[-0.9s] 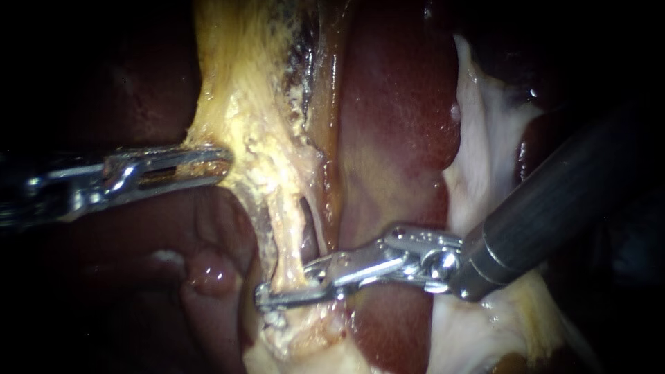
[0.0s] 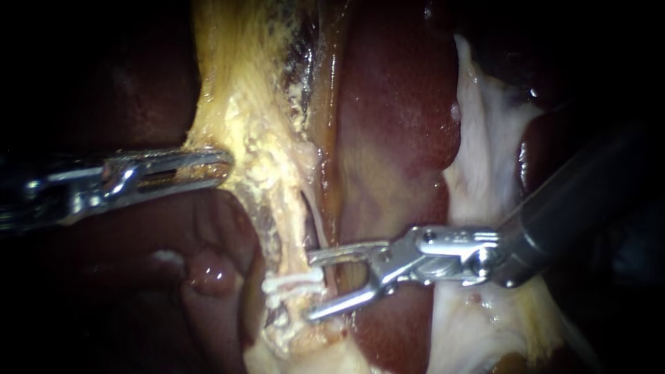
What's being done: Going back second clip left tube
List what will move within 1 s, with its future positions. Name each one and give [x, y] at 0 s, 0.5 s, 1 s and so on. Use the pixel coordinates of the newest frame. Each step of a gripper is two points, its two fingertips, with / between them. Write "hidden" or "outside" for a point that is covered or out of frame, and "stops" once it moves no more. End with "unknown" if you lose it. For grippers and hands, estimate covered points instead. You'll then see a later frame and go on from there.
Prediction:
right gripper: [304, 258]/[306, 316] [369, 195]/[380, 265] [383, 183]/[394, 255]

